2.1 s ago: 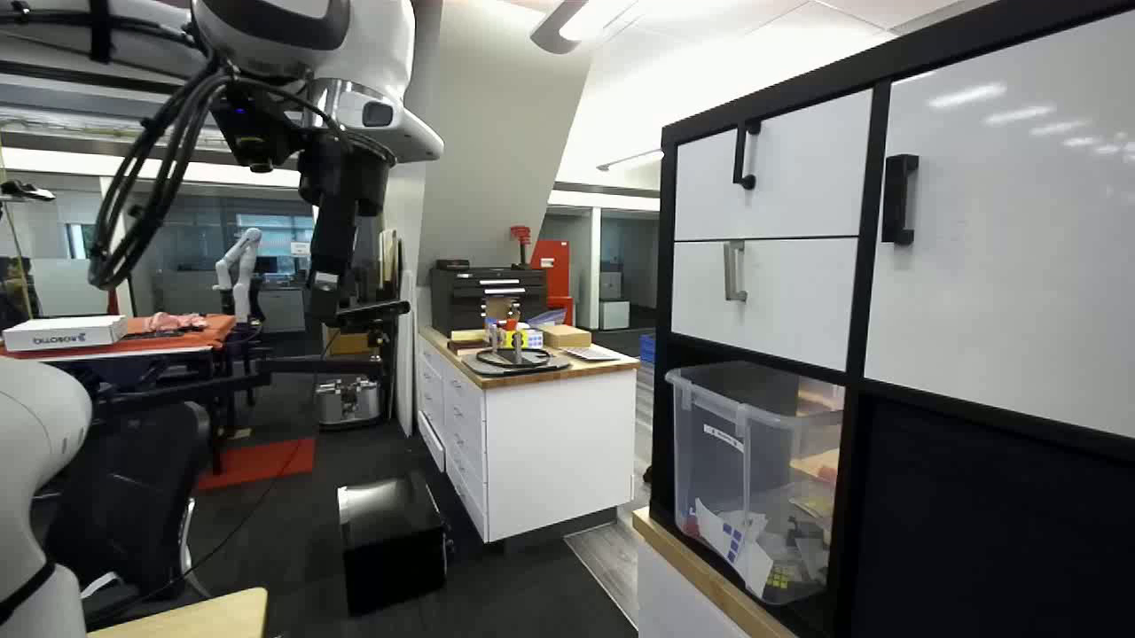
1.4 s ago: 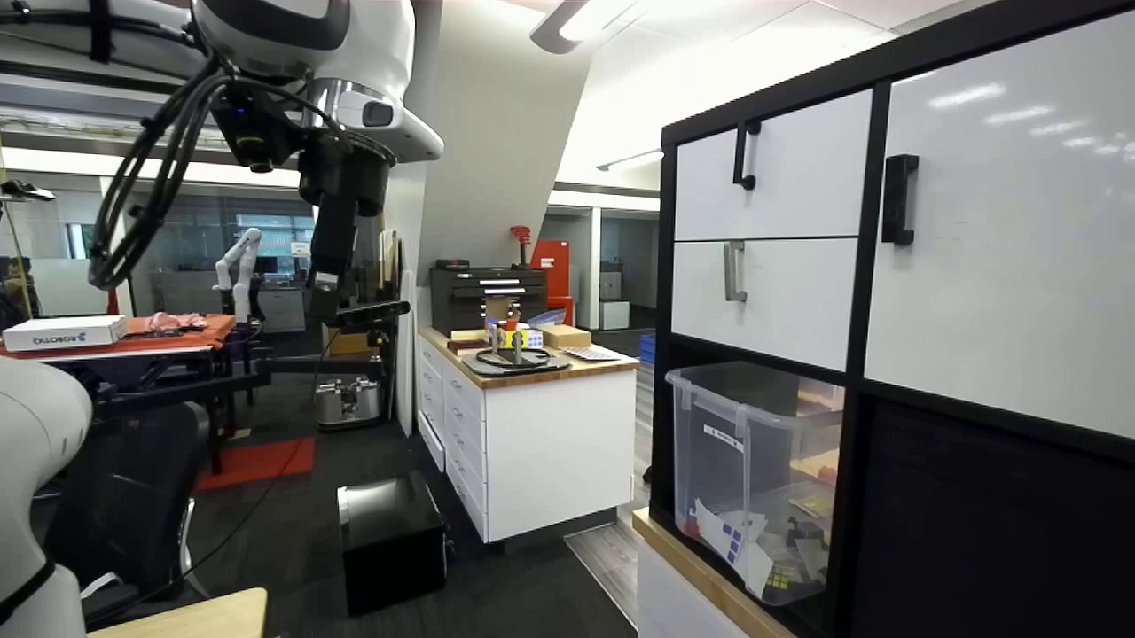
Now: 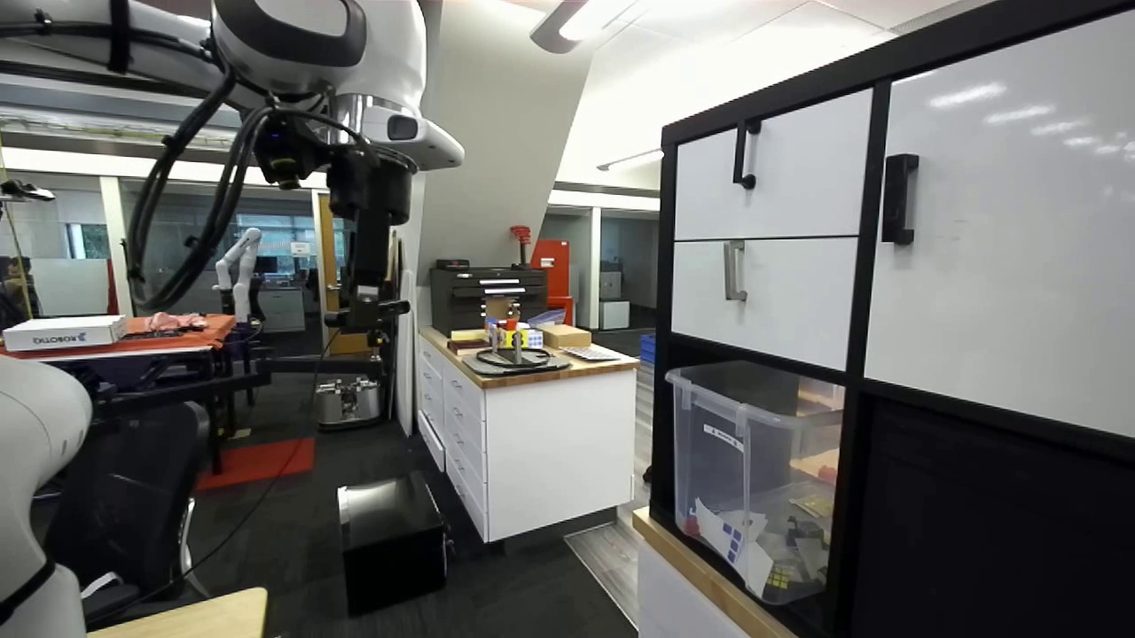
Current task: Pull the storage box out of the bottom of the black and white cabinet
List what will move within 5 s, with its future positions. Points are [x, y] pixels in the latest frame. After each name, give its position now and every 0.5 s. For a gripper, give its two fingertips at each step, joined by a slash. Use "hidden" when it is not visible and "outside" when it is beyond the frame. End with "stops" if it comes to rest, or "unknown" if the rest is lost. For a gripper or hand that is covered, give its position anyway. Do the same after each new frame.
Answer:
gripper: [367, 328]/[362, 329] [450, 364]/[432, 358] [511, 399]/[484, 389] [556, 396]/[522, 388] [563, 394]/[528, 387] [563, 396]/[529, 388] [595, 420]/[557, 409] [638, 421]/[592, 413] [669, 397]/[616, 399] [679, 377]/[626, 391] [691, 347]/[643, 374]

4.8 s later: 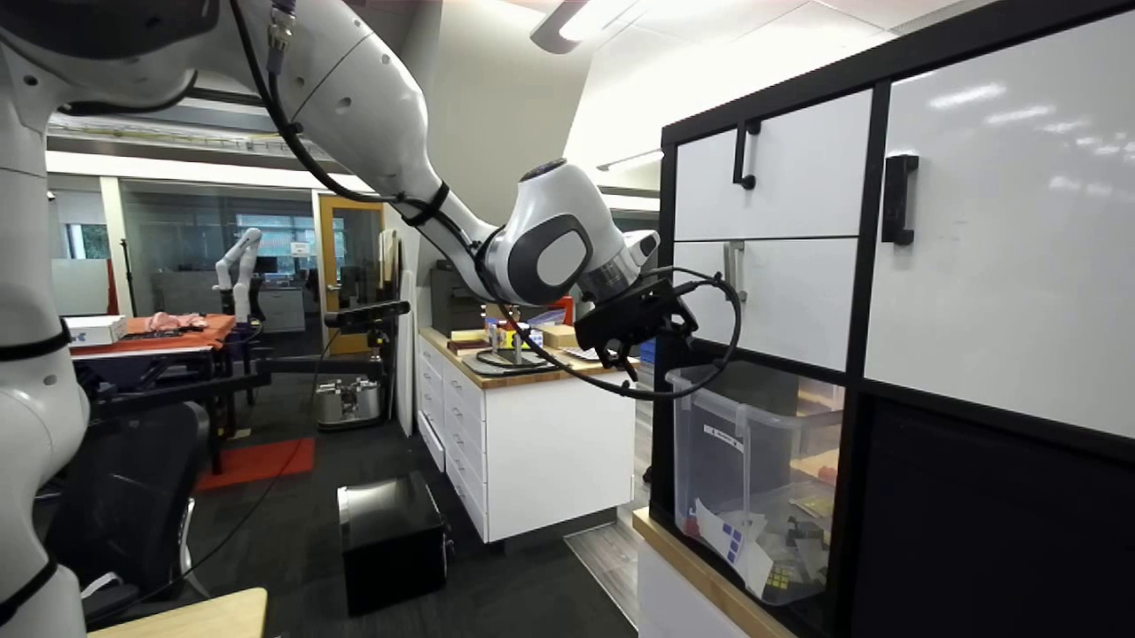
clear plastic storage box: [759, 477] [759, 477] [759, 477] [759, 477] [758, 477] [757, 478] [756, 478] [747, 484] [736, 490] [724, 496] [720, 498]
gripper: [689, 355]/[638, 377] [693, 352]/[647, 382] [697, 369]/[653, 400] [705, 367]/[665, 399] [710, 380]/[675, 407] [698, 393]/[682, 405] [682, 402]/[675, 407] [664, 407]/[658, 411] [640, 403]/[634, 407] [623, 412]/[616, 416] [626, 398]/[604, 411]

